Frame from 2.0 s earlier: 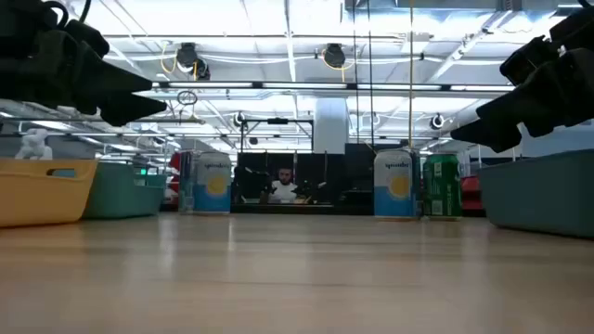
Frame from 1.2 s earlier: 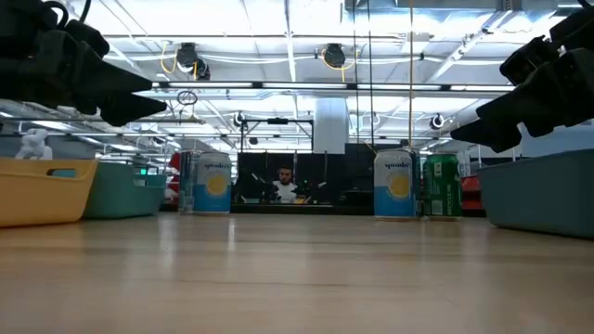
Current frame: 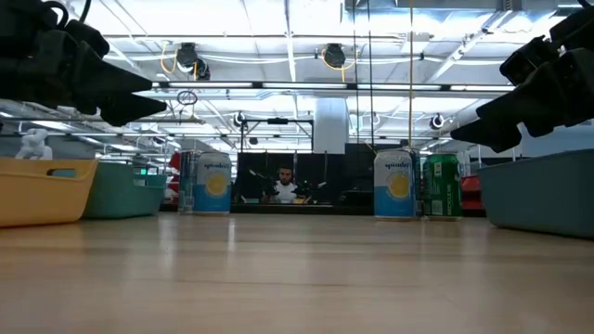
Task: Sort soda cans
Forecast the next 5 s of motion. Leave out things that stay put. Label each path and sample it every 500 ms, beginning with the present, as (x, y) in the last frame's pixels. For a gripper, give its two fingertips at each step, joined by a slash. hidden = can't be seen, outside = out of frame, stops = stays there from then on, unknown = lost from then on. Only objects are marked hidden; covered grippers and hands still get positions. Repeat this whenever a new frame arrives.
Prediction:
robot's left gripper: (165, 108)/(150, 90) (165, 108)/(150, 90) (165, 108)/(150, 90) (165, 105)/(152, 68) (165, 111)/(164, 67) (162, 109)/(164, 69) (164, 104)/(186, 79) (122, 127)/(168, 112) (55, 126)/(115, 117) (37, 150)/(101, 143) (14, 196)/(66, 199)

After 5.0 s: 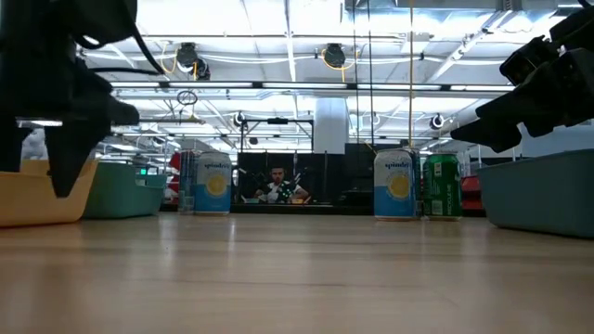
yellow plastic basket: (39, 191) (48, 192) (100, 162) (263, 175) (248, 179) (252, 188) stops
robot's left gripper: (14, 196)/(66, 199) (56, 213)/(60, 213) (205, 179)/(205, 179) (322, 184)/(323, 184) (308, 188)/(310, 188) (303, 190)/(316, 187) (292, 130)/(308, 125) (161, 123)/(173, 126) (142, 166)/(154, 165) (139, 184)/(151, 185) (136, 195)/(151, 195)

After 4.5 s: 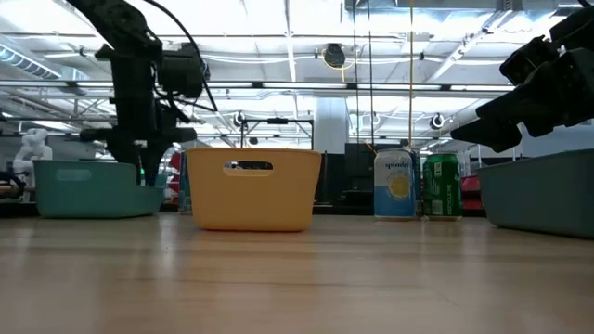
teal green plastic basket: (98, 189) (88, 186) (77, 182) (84, 179) (99, 183) (106, 184) stops
robot's left gripper: (139, 184)/(151, 185) (136, 195)/(151, 195) (132, 196)/(134, 196) (158, 180)/(159, 180) (172, 190)/(173, 190) (168, 191)/(177, 191) (161, 161)/(170, 161) (196, 85)/(203, 84) outside (278, 5)/(282, 0) (225, 51)/(225, 44)
robot's right gripper: (474, 113)/(451, 136) (474, 113)/(451, 136) (474, 113)/(451, 136) (474, 113)/(451, 136) (474, 113)/(451, 135) (474, 113)/(451, 135) (474, 113)/(451, 135) (474, 113)/(451, 136) (472, 107)/(451, 135) (457, 36)/(442, 80) (439, 63)/(467, 86)

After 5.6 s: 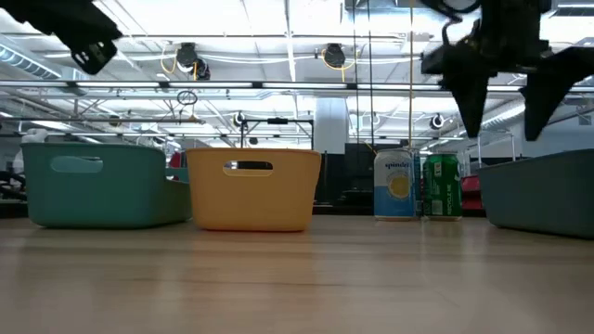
dark gray plastic basket: (549, 193) (549, 193) (530, 171) (479, 181) (438, 189) stops
robot's left gripper: (121, 37)/(116, 30) (97, 35)/(91, 28) (106, 41)/(101, 35) (108, 42)/(104, 36) (108, 42)/(103, 36) (108, 43)/(103, 37) (108, 43)/(103, 37) (107, 46)/(102, 40) (107, 49)/(103, 43) (108, 46)/(104, 39) (101, 42)/(97, 35)
robot's right gripper: (475, 143)/(532, 144) (529, 191)/(549, 189) (461, 166)/(461, 166) (387, 182)/(387, 182) (371, 194)/(371, 194) (371, 194)/(372, 194) (360, 179)/(376, 181) (378, 101)/(403, 109) (397, 85)/(421, 93) (419, 94)/(452, 97) (414, 93)/(451, 98)

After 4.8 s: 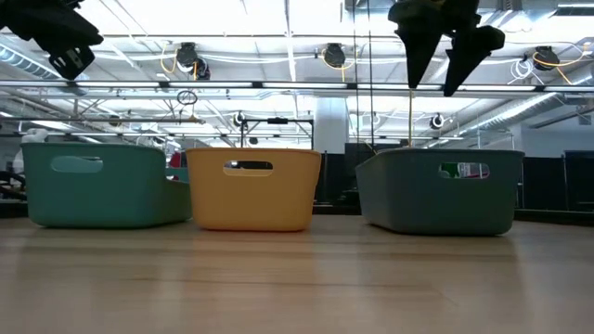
green soda can: (442, 186) (442, 186) (442, 186) (442, 186) (442, 186) (454, 178) (467, 129) (440, 109) (417, 119) (398, 149) (386, 163)
robot's right gripper: (411, 90)/(446, 98) (432, 110)/(466, 106) (433, 137)/(458, 141) (434, 148)/(448, 153) (435, 166)/(446, 168) (445, 156)/(457, 160) (460, 104)/(476, 114) (436, 58)/(451, 78) (393, 90)/(409, 103) (379, 126)/(396, 132) (377, 147)/(394, 150)

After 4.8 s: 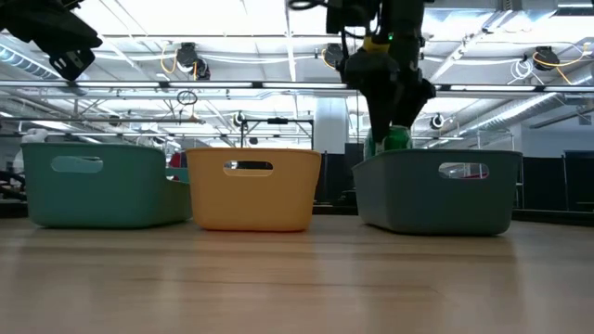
robot's right gripper: (378, 142)/(396, 146) (378, 134)/(396, 139) (375, 135)/(395, 140) (375, 146)/(396, 149) (373, 146)/(401, 149) (385, 88)/(414, 105) (468, 62)/(485, 77) (590, 17)/outside outside outside outside

